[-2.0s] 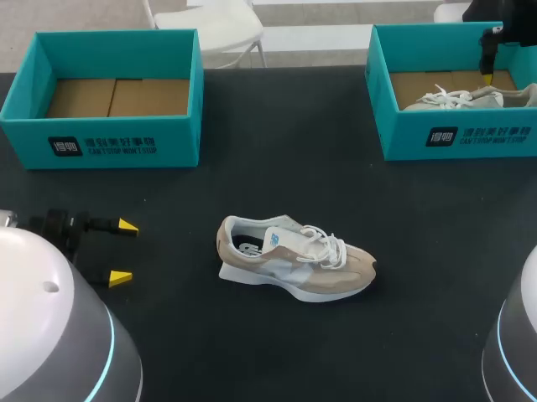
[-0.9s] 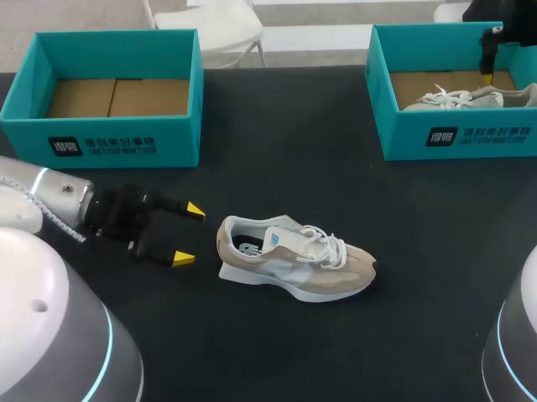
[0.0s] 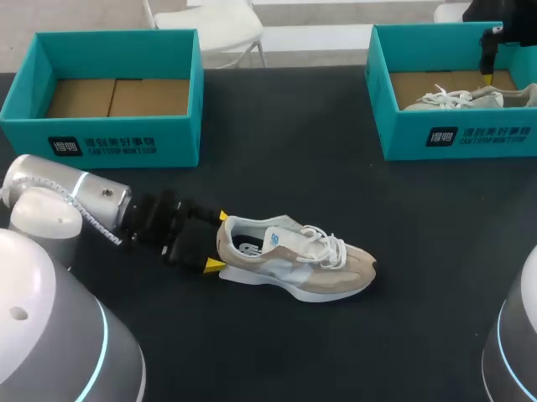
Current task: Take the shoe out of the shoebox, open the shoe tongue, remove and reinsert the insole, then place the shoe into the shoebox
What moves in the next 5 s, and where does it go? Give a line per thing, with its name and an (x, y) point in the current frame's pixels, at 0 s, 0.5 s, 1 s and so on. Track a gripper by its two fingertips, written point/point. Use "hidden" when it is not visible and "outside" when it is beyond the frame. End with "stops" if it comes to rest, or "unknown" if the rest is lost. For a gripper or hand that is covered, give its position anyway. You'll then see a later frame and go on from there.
beige and white sneaker: (294, 260) (294, 260) (295, 260) (284, 255) (282, 252) (281, 250) stops
black insole with white logo: (292, 262) (292, 262) (293, 262) (282, 256) (280, 254) (279, 252) stops
robot's left gripper: (234, 231)/(225, 267) (247, 237)/(236, 272) (252, 243)/(243, 276) (239, 242)/(234, 275) (227, 244)/(231, 278) (230, 243)/(235, 277) stops
robot's right gripper: (489, 87)/(535, 81) (489, 87)/(535, 81) (489, 87)/(535, 81) (489, 87)/(535, 81) (489, 87)/(535, 81) (489, 87)/(535, 81) (489, 87)/(535, 81) (489, 87)/(535, 81) (484, 86)/(530, 82) (405, 108)/(451, 106) (381, 142)/(425, 136)

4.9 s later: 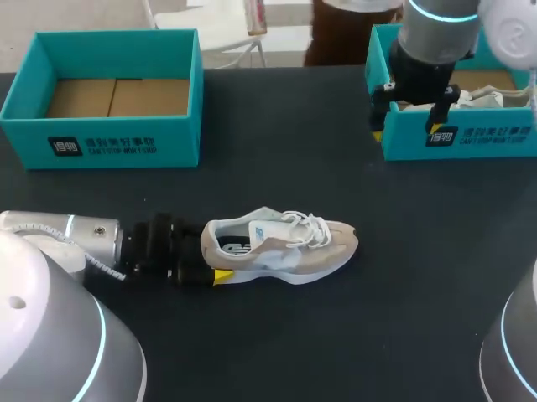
robot's right gripper: (379, 141)/(423, 135) (383, 143)/(427, 138) (337, 167)/(383, 167) (281, 193)/(328, 194) (257, 191)/(305, 191) (242, 221)/(289, 221) (245, 239)/(291, 233) (251, 247)/(294, 238) (271, 237)/(293, 230) (292, 220)/(293, 220) (333, 225)/(335, 225)

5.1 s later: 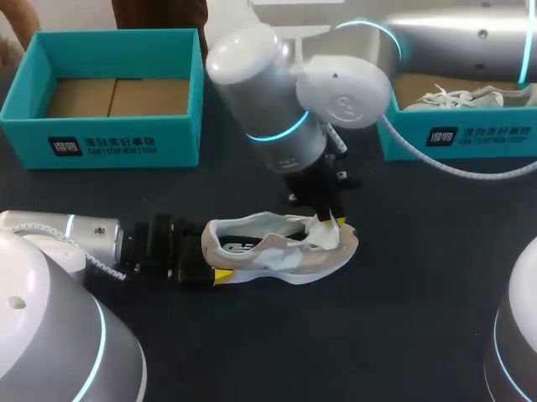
robot's right gripper: (338, 228)/(339, 228) (342, 239)/(360, 236) (335, 232)/(379, 226) (316, 192)/(363, 183) (284, 169)/(328, 147) (251, 182)/(283, 147) (251, 180)/(265, 155) (253, 168)/(253, 167) (244, 211)/(244, 211) (247, 210)/(247, 210) (254, 231)/(254, 231)

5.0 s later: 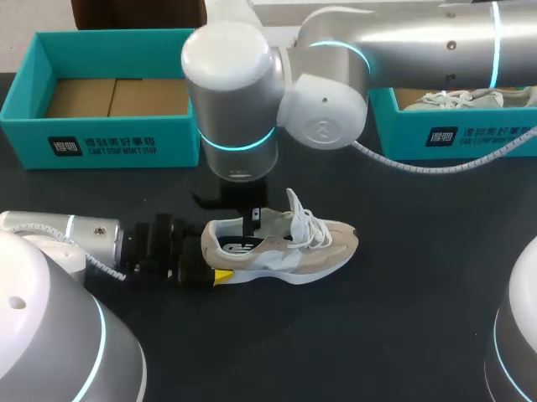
black insole with white logo: (277, 250) (277, 250) (277, 250) (277, 250) (277, 250) (276, 248) (275, 240) (277, 231) (264, 229) (249, 227) (246, 227)
robot's right gripper: (254, 231)/(254, 231) (257, 231)/(257, 231) (265, 243)/(265, 243) (265, 246)/(265, 240) (261, 256)/(261, 243) (265, 253)/(265, 252) (274, 234)/(274, 233) (279, 220)/(279, 220) (266, 216)/(266, 215) (239, 215)/(239, 214) (229, 225)/(228, 209)

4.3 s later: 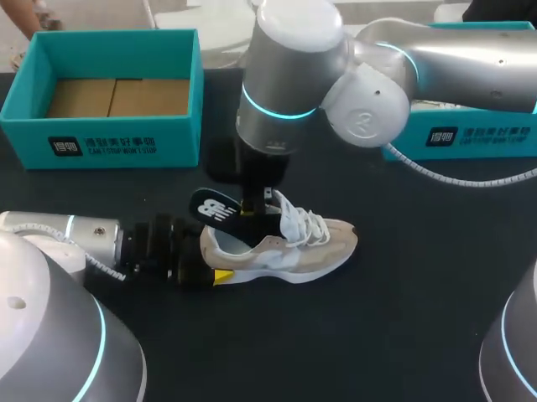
black insole with white logo: (251, 228) (247, 227) (244, 226) (241, 225) (241, 225) (241, 225) (234, 211) (218, 174) (212, 157) (214, 158) (215, 129)
robot's right gripper: (249, 216)/(248, 216) (233, 219)/(233, 213) (235, 228)/(234, 204) (233, 226)/(234, 203) (230, 224)/(232, 209) (221, 229)/(221, 222) (212, 215)/(212, 214) (191, 156)/(192, 155) (187, 137)/(187, 137) (187, 136)/(187, 135) (190, 99)/(191, 99)

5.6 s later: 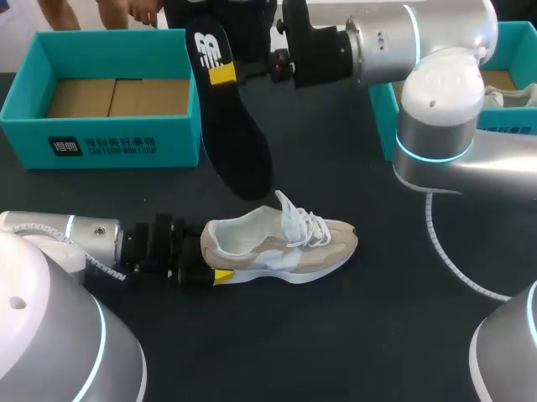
black insole with white logo: (230, 113) (249, 95) (275, 82) (300, 88) (306, 98) (310, 93) (319, 111) (325, 124) (327, 130) stops
robot's left gripper: (231, 241)/(232, 274) (231, 241)/(232, 274) (231, 241)/(232, 274) (231, 241)/(232, 274) (231, 241)/(232, 274) (231, 241)/(232, 274) (231, 241)/(232, 274) (231, 241)/(232, 274) (231, 241)/(232, 274) (231, 240)/(233, 276) (220, 235)/(221, 271)
robot's right gripper: (210, 82)/(210, 82) (234, 56)/(234, 56) (257, 40)/(257, 41) (280, 42)/(281, 43) (287, 62)/(287, 62) (292, 45)/(292, 46) (309, 59)/(309, 59) (311, 74)/(311, 74) (312, 79)/(312, 80) stops

